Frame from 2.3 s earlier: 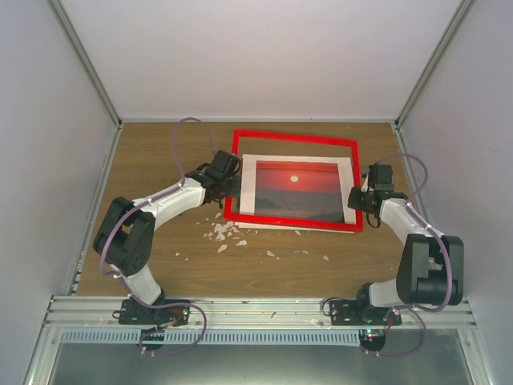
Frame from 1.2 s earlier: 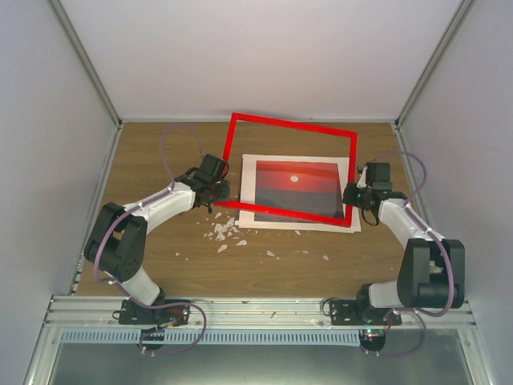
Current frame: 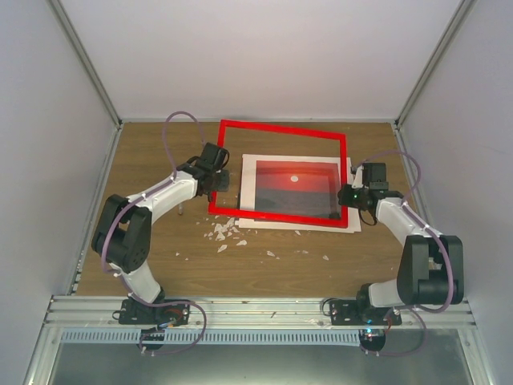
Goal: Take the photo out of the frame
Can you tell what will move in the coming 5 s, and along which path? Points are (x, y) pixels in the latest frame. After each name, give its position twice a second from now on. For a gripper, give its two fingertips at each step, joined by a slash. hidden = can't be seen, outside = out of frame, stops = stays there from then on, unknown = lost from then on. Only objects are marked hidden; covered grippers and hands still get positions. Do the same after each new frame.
red picture frame: (281, 172) (253, 173) (200, 171) (169, 189) (157, 193) stops
robot's left gripper: (215, 180)/(221, 180) (192, 194)/(199, 193) (157, 221)/(162, 216) (148, 251)/(151, 245) (151, 253)/(153, 247) (152, 251)/(155, 238) (152, 245)/(163, 220) (176, 219)/(197, 202) (194, 214)/(213, 203) stops
robot's right gripper: (339, 194)/(345, 195) (329, 180)/(344, 183) (322, 179)/(338, 180) (320, 180)/(336, 182) (320, 182)/(335, 183) (320, 182)/(335, 183) (304, 190)/(321, 189) (267, 211)/(289, 200) (240, 217)/(262, 201) (235, 224)/(256, 207) (239, 225)/(260, 207)

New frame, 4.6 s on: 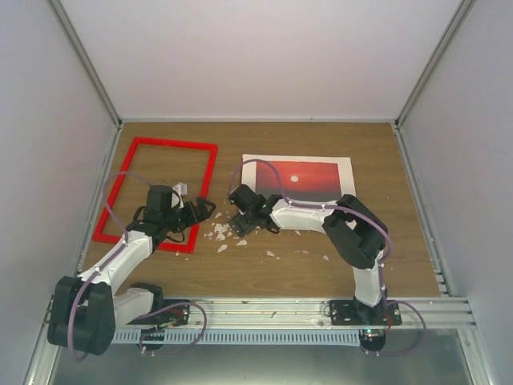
white mat board: (298, 192) (300, 192) (304, 190) (312, 187) (320, 183) (324, 180) stops
robot's left gripper: (195, 216)/(215, 206) (196, 216)/(216, 206) (198, 217)/(218, 207) (201, 219)/(221, 209) (205, 220)/(226, 211) (210, 218)/(230, 210) (213, 216)/(232, 208) (214, 219)/(233, 209) (217, 218)/(235, 209) (220, 219)/(238, 210) (231, 212)/(242, 205)
robot's right gripper: (236, 225)/(256, 207) (240, 225)/(261, 207) (250, 227)/(271, 209) (262, 225)/(285, 208) (276, 224)/(299, 208) (276, 219)/(300, 203) (251, 223)/(269, 201) (251, 231)/(267, 208) (253, 226)/(270, 203) (253, 221)/(271, 200) (254, 220)/(273, 199)

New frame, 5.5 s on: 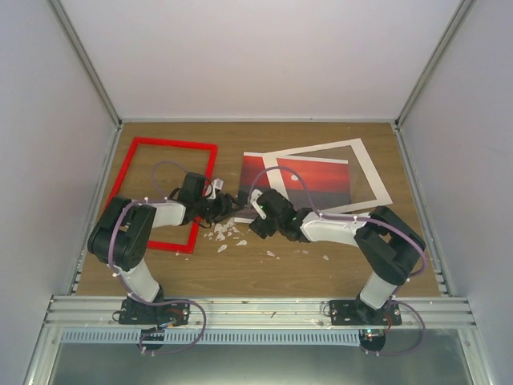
sunset photo: (296, 190) (296, 190) (296, 190) (296, 190) (298, 191) (303, 192) stops
robot's left gripper: (234, 213)/(243, 207) (231, 212)/(241, 205) (235, 211)/(245, 205) (235, 212)/(246, 206) (238, 213)/(249, 208) (247, 220)/(258, 215) (249, 233)/(260, 228) (249, 232)/(261, 226) (254, 231)/(264, 225) (256, 229)/(264, 224) (259, 220)/(266, 215)
robot's right gripper: (254, 222)/(272, 201) (251, 224)/(269, 202) (252, 221)/(270, 199) (256, 220)/(276, 199) (259, 218)/(280, 199) (265, 217)/(287, 198) (270, 216)/(294, 199) stops

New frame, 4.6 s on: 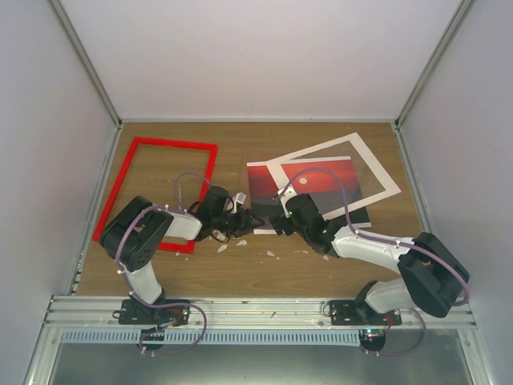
white mat board: (330, 178) (330, 178) (330, 178) (330, 178) (328, 177) (321, 176) stops
sunset photo: (306, 194) (306, 194) (306, 193) (306, 193) (304, 193) (293, 191) (271, 184) (236, 169) (226, 153) (237, 143) (251, 133)
robot's left gripper: (256, 228)/(264, 223) (259, 218)/(267, 212) (264, 209)/(271, 204) (266, 205)/(270, 202) (265, 203)/(266, 203) (254, 199)/(255, 199) (240, 193)/(240, 193) (212, 180)/(212, 180) (188, 157)/(188, 157) (208, 136)/(208, 136) (251, 126)/(251, 126)
robot's right gripper: (272, 214)/(297, 198) (272, 213)/(297, 198) (273, 213)/(298, 198) (273, 213)/(298, 197) (273, 212)/(298, 197) (274, 212)/(299, 196) (274, 209)/(301, 194) (275, 208)/(302, 193) (275, 208)/(302, 193) (283, 200)/(313, 189) (308, 194)/(341, 191)

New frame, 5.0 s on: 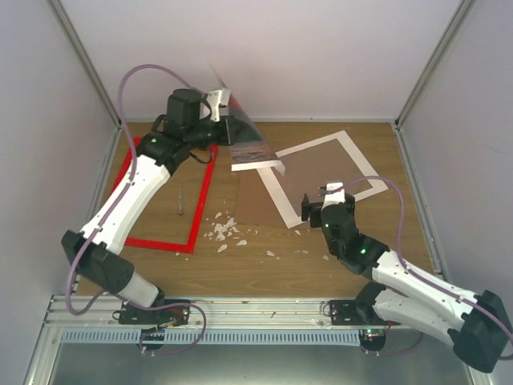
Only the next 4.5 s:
sunset photo: (247, 134) (288, 138) (295, 166) (293, 184) (294, 187) stops
robot's left gripper: (247, 126)/(247, 126) (283, 126)/(283, 126) (267, 178)/(267, 178) (256, 191)/(256, 191) (253, 194)/(256, 193) (235, 182)/(249, 180) (193, 166)/(214, 160) (134, 151)/(167, 146) (132, 162)/(165, 158) (132, 160)/(165, 157)
robot's right gripper: (306, 194)/(339, 191) (326, 191)/(360, 194) (327, 190)/(362, 193) (323, 192)/(358, 194) (320, 192)/(355, 193) (318, 192)/(352, 192) (327, 178)/(359, 182) (366, 159)/(402, 168) (370, 169)/(408, 177) (371, 168)/(410, 176)

